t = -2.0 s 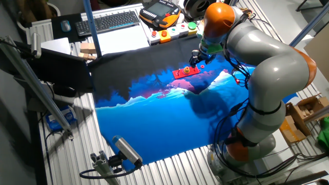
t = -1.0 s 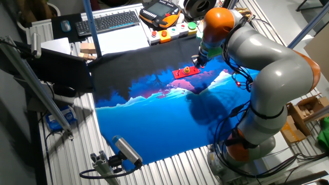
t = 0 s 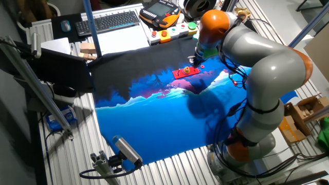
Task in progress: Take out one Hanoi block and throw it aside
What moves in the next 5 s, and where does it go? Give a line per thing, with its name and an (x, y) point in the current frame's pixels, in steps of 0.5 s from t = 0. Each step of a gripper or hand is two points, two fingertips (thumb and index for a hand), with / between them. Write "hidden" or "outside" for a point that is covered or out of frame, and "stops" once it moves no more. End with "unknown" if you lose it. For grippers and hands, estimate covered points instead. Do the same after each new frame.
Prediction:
human hand: outside outside (112, 7)/(115, 7) (122, 5)/(129, 3) outside outside outside outside outside outside outside
gripper: (195, 66)/(195, 66) (193, 66)/(193, 66) (192, 65)/(192, 65) (191, 65)/(191, 65) (190, 66)/(190, 66) (189, 68)/(189, 68) (189, 68)/(190, 68) (185, 69)/(192, 67) stops

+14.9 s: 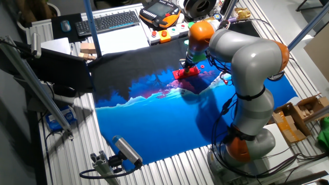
small orange Hanoi ring: (187, 67) (187, 66) (188, 65) (195, 63) (201, 63) (204, 64) (206, 67) (207, 68) stops
gripper: (185, 68)/(189, 67) (186, 67)/(189, 66) (188, 65)/(191, 64) (194, 63)/(198, 62) (199, 64)/(202, 63) (202, 65)/(205, 64) (203, 67)/(206, 66) (202, 69)/(206, 68) (202, 70)/(205, 69) stops

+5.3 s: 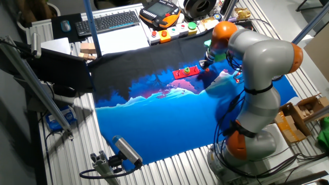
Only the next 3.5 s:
human hand: outside outside outside outside outside (111, 9)/(110, 14) (121, 9)/(121, 15) (126, 9)/(126, 15)
gripper: (203, 67)/(203, 67) (201, 64)/(201, 64) (196, 62)/(196, 62) (193, 63)/(193, 63) stops

